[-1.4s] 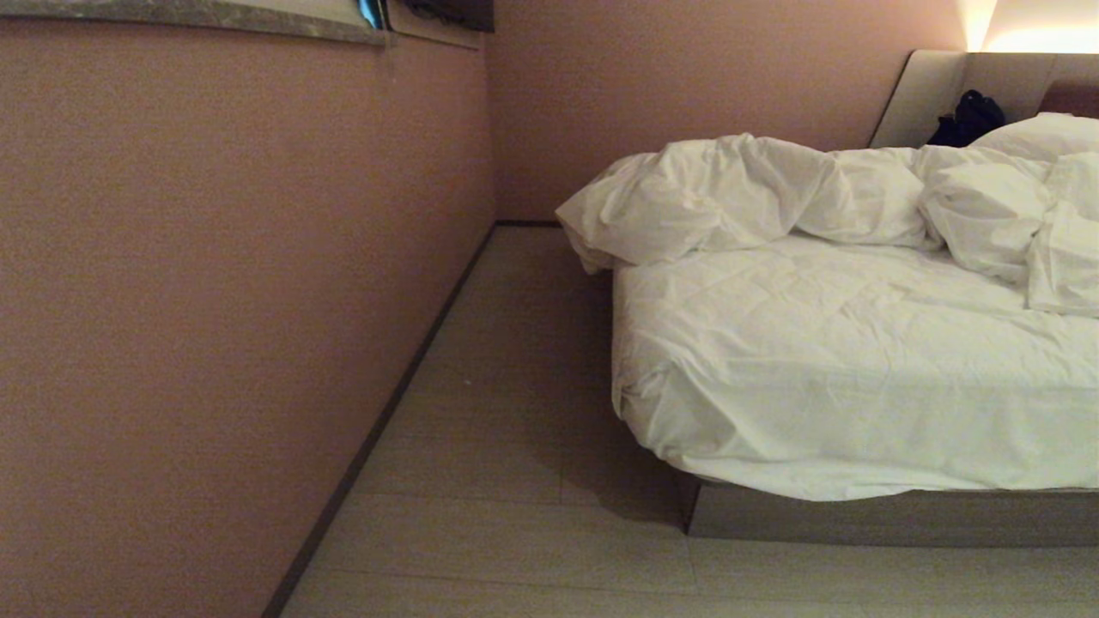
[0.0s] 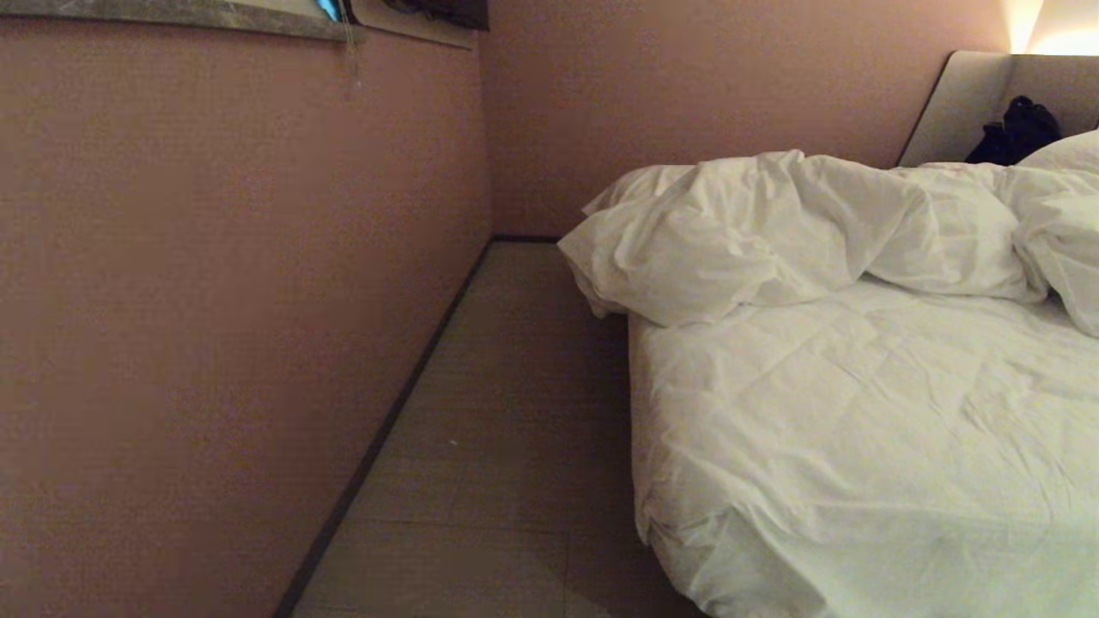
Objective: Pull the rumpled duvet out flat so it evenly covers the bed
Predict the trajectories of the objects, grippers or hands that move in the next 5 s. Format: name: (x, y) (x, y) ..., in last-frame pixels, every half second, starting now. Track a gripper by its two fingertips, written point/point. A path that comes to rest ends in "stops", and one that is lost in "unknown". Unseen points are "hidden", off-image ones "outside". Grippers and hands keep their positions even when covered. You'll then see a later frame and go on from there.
white duvet: (824, 233) (823, 234) (821, 235) (815, 238) (808, 244) (811, 253) (808, 262) (792, 268) (762, 269) (726, 268) (703, 268)

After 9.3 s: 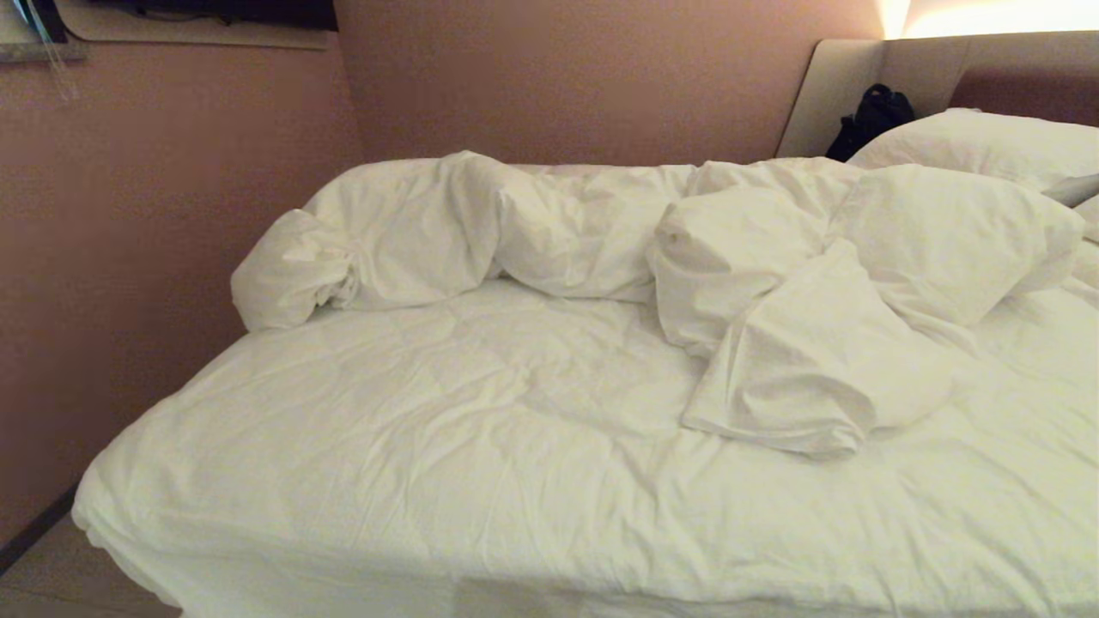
right gripper: outside outside (953, 373)/(1073, 386) (904, 347)/(1012, 362) (834, 330)/(927, 347) (775, 335)/(856, 353) (730, 340)/(801, 361) (718, 348)/(783, 376) (723, 361)/(778, 388) (738, 375)/(755, 384) (775, 333)/(786, 339)

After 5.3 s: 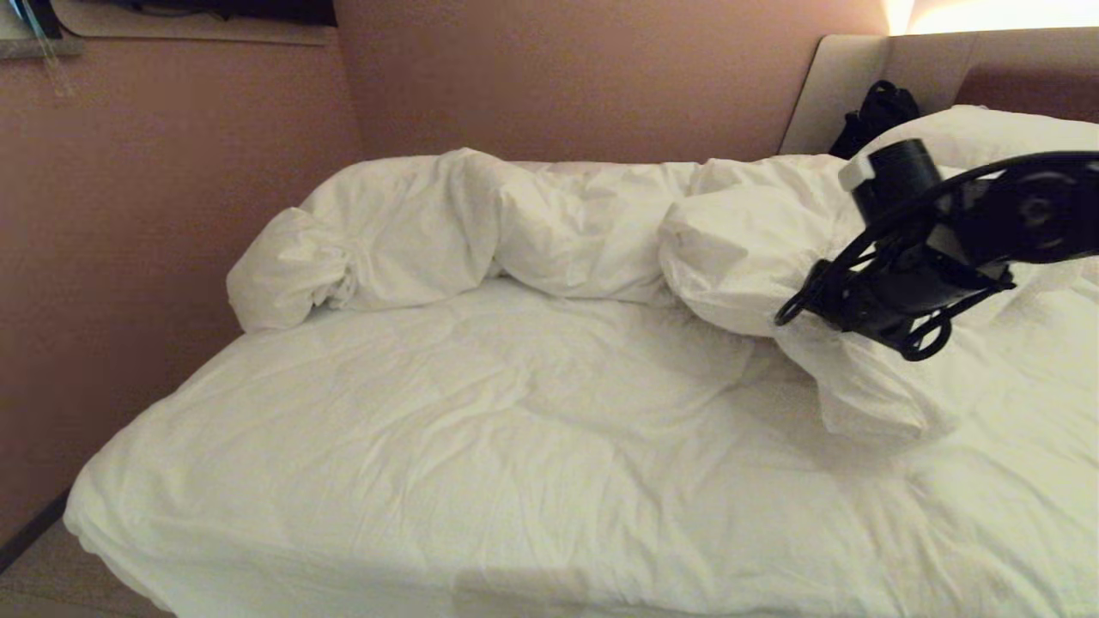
white duvet: (697, 258) (706, 253) (710, 252) (712, 252) (711, 253) (711, 255) (712, 259) (727, 273) (759, 297) (774, 310) (773, 311)
right gripper: (800, 302)/(811, 307) (953, 255)/(964, 260) outside outside outside outside outside outside outside outside outside

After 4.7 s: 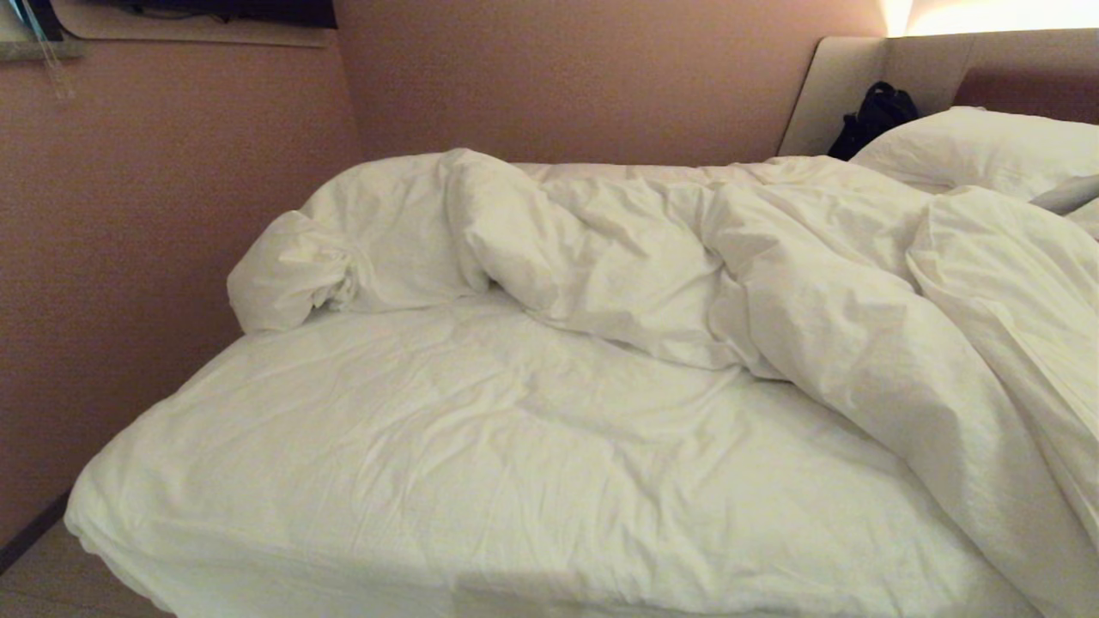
right gripper: outside outside (931, 221)/(936, 233) (847, 236)/(854, 246) (810, 259)/(824, 271) (771, 287)/(797, 304) (742, 305)/(785, 326) (719, 321)/(769, 347) (707, 340)/(755, 366) (719, 344)/(739, 355) (736, 318)/(745, 325)

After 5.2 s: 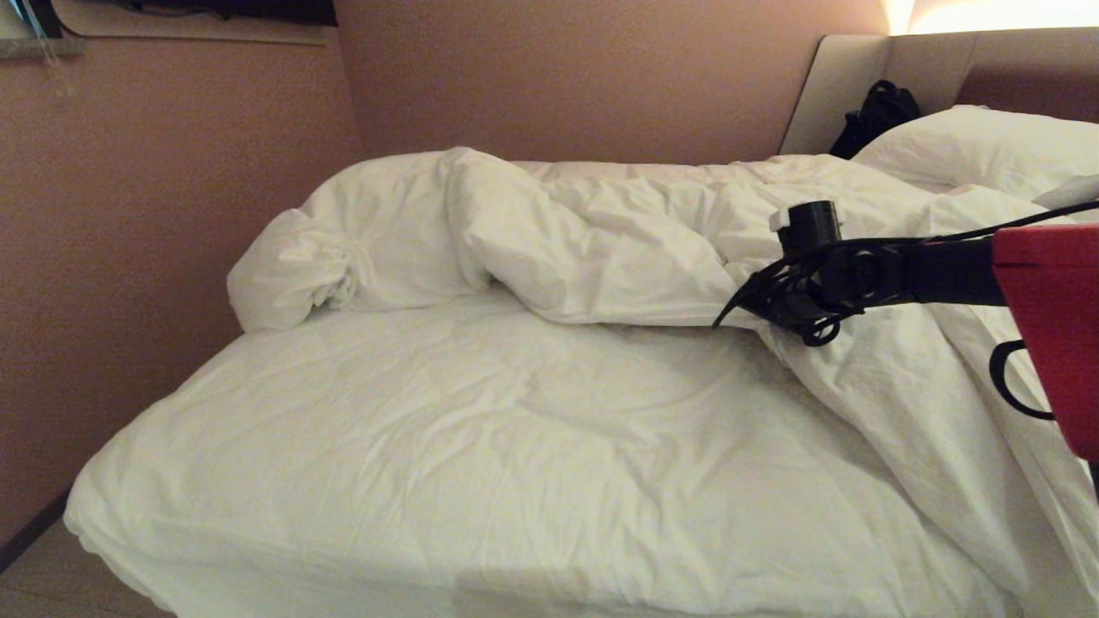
white duvet: (781, 306) (778, 296) (775, 291) (776, 269) (767, 243) (756, 228) (756, 228) (752, 271) (745, 365) stops
right gripper: (744, 302)/(752, 309) (814, 249)/(821, 256) (897, 197)/(903, 204) (1002, 138)/(1008, 144) (1063, 103)/(1068, 108) outside outside outside outside outside outside

